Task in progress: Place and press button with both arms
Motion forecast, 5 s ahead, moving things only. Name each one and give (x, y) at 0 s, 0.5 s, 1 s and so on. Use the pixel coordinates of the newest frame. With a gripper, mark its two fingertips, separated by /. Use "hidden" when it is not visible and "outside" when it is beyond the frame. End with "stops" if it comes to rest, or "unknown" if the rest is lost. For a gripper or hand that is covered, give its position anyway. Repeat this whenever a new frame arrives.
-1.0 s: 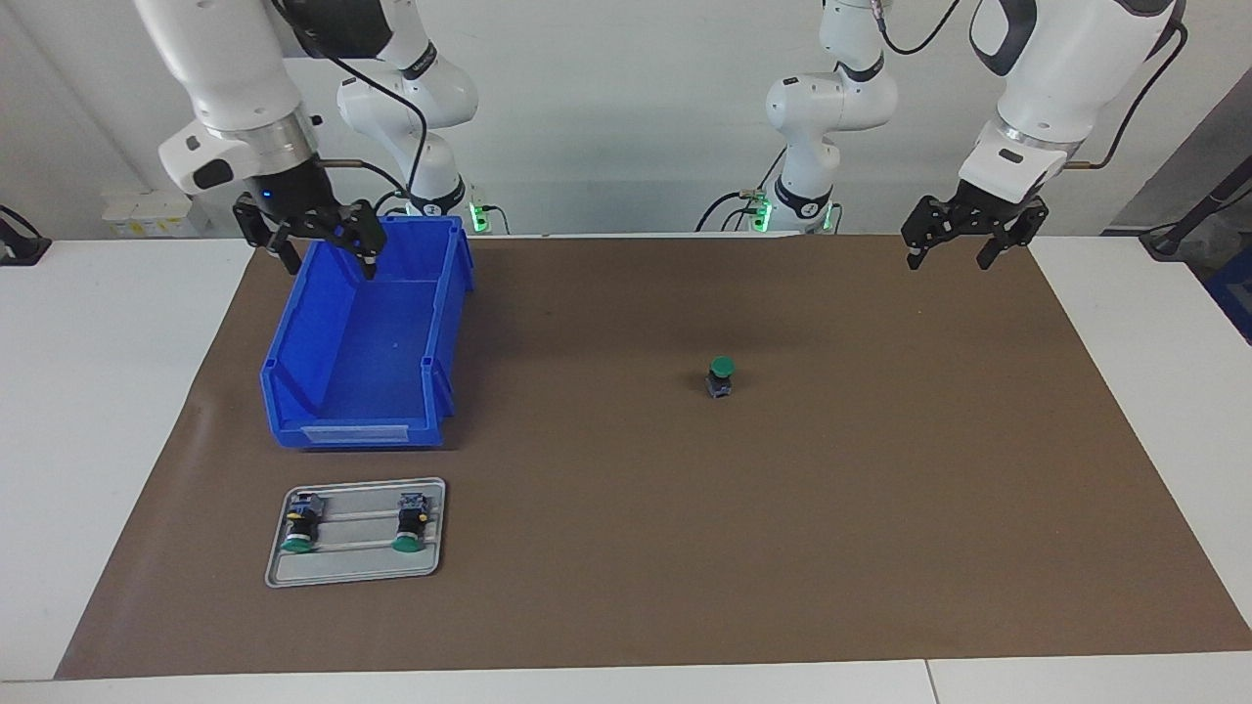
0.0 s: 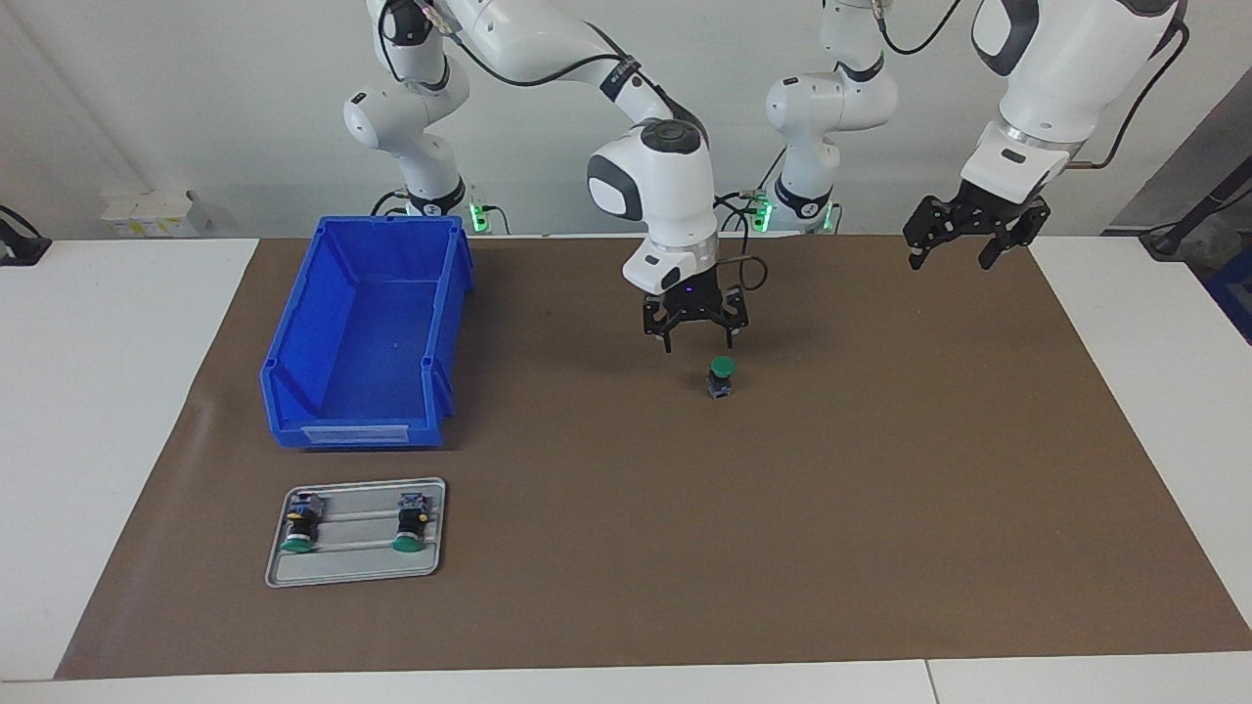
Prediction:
green push button: (720, 377) (720, 377) (720, 377) (720, 377) (691, 380) (541, 391) (391, 403) (361, 398) (369, 391) stops
robot's right gripper: (669, 350)/(725, 346) (692, 379)/(743, 372) (697, 382)/(747, 372) (706, 382)/(736, 375) (708, 383)/(727, 380) (592, 392)/(616, 392) (383, 404)/(409, 405) (338, 398)/(360, 399) (366, 391)/(386, 392) stops

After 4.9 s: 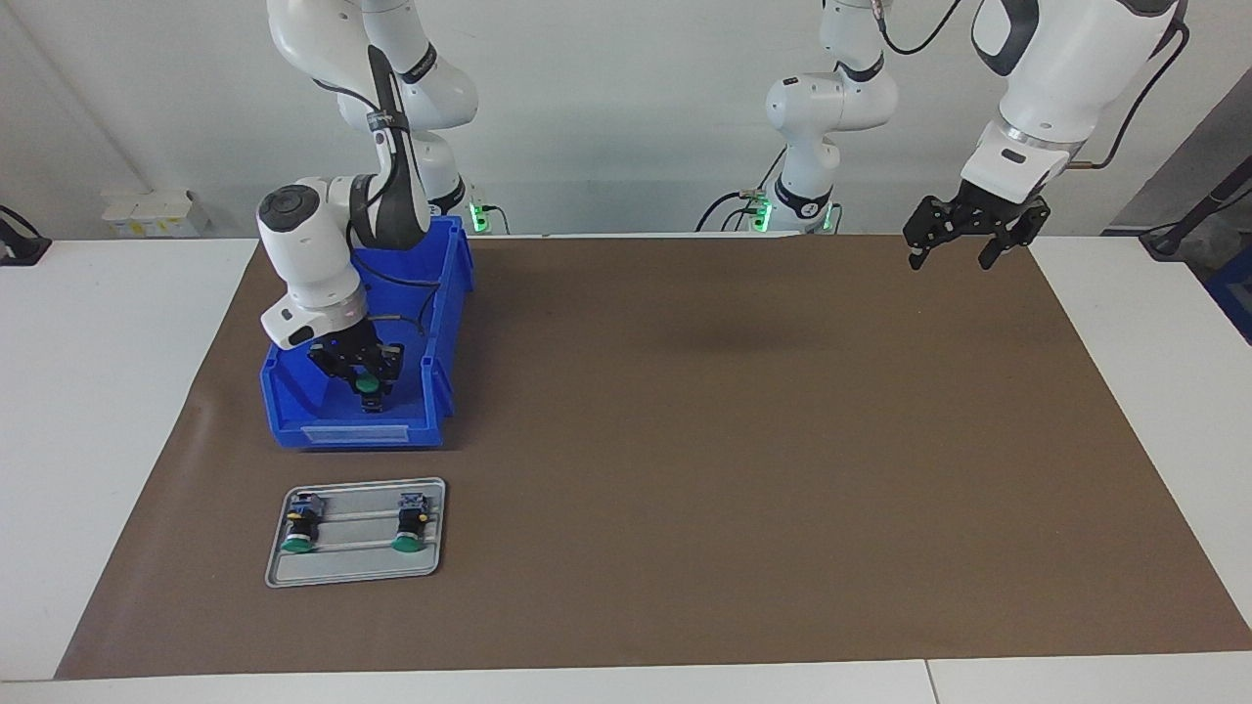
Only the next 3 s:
robot's right gripper: (361, 390)/(386, 391) (320, 368)/(378, 372) (271, 298)/(338, 304) (231, 234)/(302, 242) (239, 241)/(311, 245) stops

